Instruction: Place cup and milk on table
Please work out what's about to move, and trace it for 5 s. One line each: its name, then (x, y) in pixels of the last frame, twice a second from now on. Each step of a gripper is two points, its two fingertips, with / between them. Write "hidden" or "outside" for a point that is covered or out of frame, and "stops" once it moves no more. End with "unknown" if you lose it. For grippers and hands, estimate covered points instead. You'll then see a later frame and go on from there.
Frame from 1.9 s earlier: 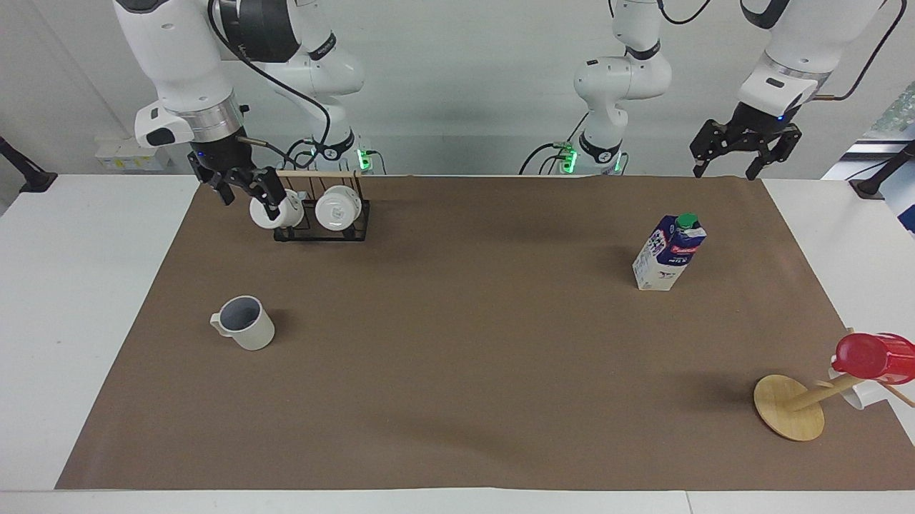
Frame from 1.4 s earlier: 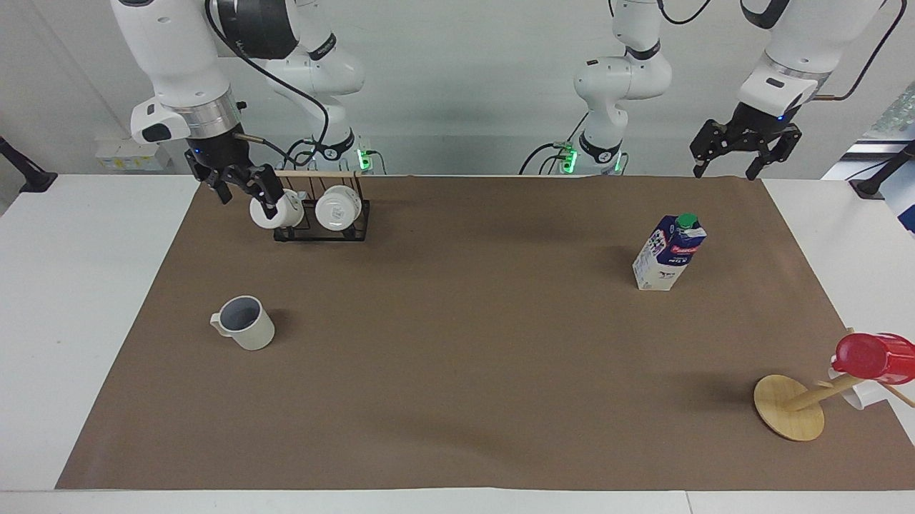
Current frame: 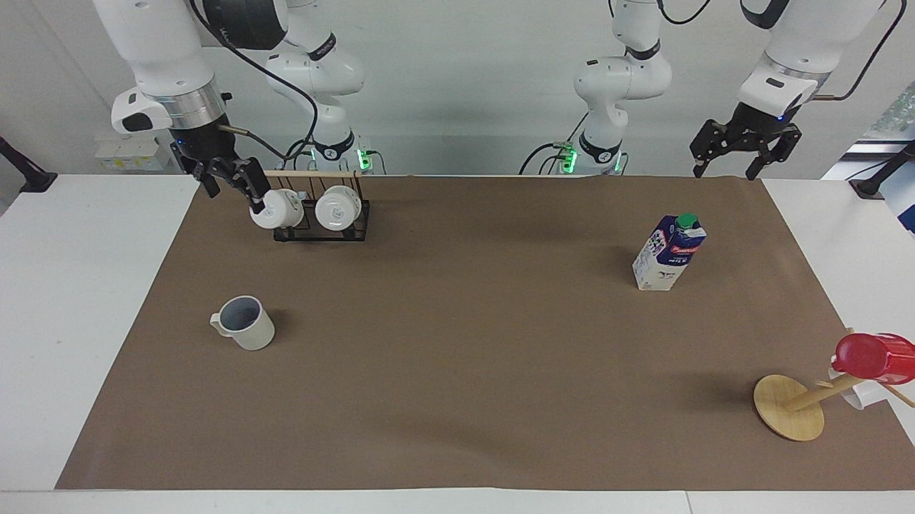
robot's right gripper: (215, 195)/(257, 210) (215, 195)/(257, 210) (215, 195)/(257, 210) (215, 195)/(257, 210) (215, 195)/(256, 210) (209, 195)/(250, 210) (207, 207)/(248, 221) (212, 260)/(253, 271) (227, 290)/(266, 300) (235, 306)/(274, 315) (249, 318)/(274, 324)

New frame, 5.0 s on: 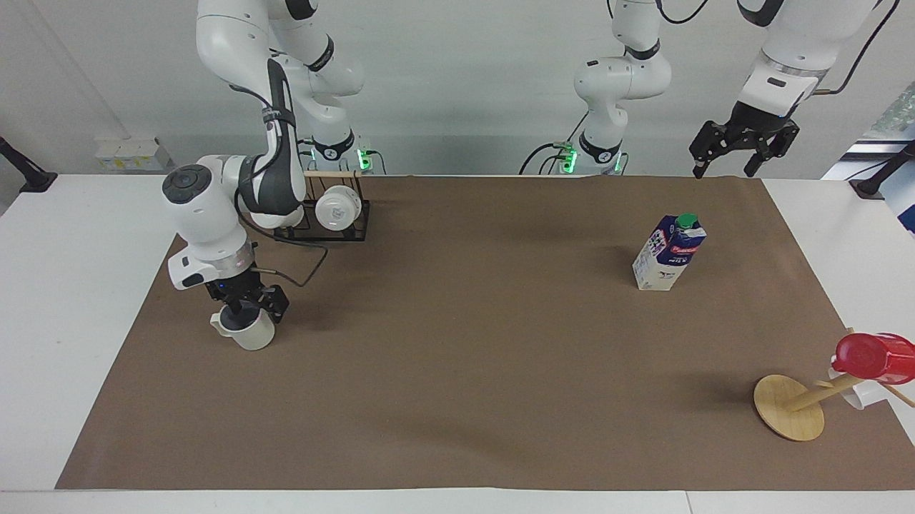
white mug with dark interior: (244, 323) (245, 323) (279, 313) (358, 288) (418, 275) (446, 277) (481, 287) (507, 288) stops
robot's left gripper: (705, 175)/(752, 172) (701, 175)/(749, 172) (697, 175)/(745, 172) (678, 201)/(724, 200) (677, 204)/(722, 206) (669, 217)/(714, 220) (661, 234)/(704, 237) (663, 238)/(699, 241) (666, 240)/(695, 242) (669, 241)/(694, 243) (677, 240)/(701, 242)
robot's right gripper: (249, 318)/(274, 324) (262, 320)/(263, 320) (297, 299)/(298, 299) (376, 281)/(378, 281) (441, 269)/(443, 269) (485, 280)/(487, 281) (520, 284)/(522, 284) (523, 284)/(528, 285) (508, 280)/(542, 288) (469, 267)/(511, 279) (370, 245)/(410, 261)

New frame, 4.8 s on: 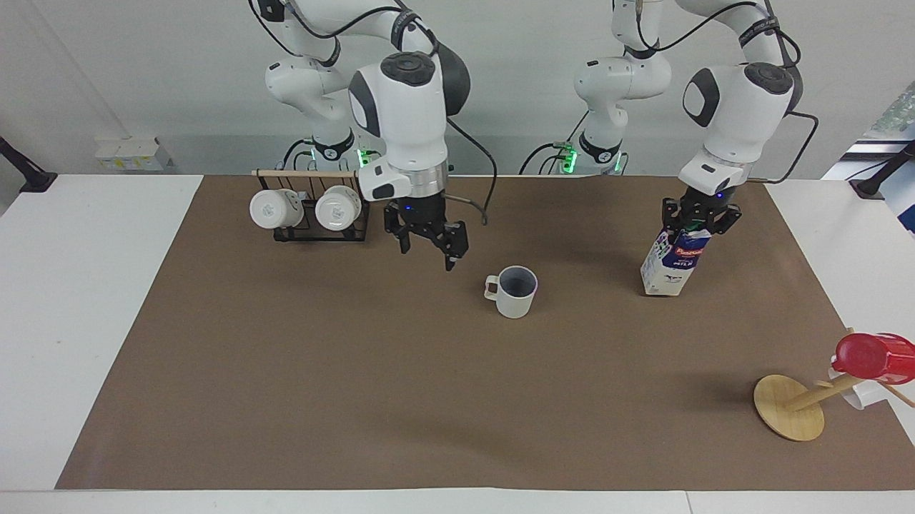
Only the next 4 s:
blue and white milk carton: (673, 258) (640, 256) (612, 256) (576, 267) (573, 274) stops
robot's left gripper: (674, 242)/(698, 245) (647, 239)/(671, 240) (582, 238)/(605, 238) (573, 259)/(595, 259) (567, 260)/(600, 259) (567, 242)/(610, 242) (621, 193)/(669, 196) (670, 162)/(720, 164) (681, 160)/(730, 161)
robot's right gripper: (410, 252)/(450, 267) (309, 230)/(349, 246) (215, 209)/(258, 225) (193, 193)/(236, 209) (178, 189)/(223, 205) stops

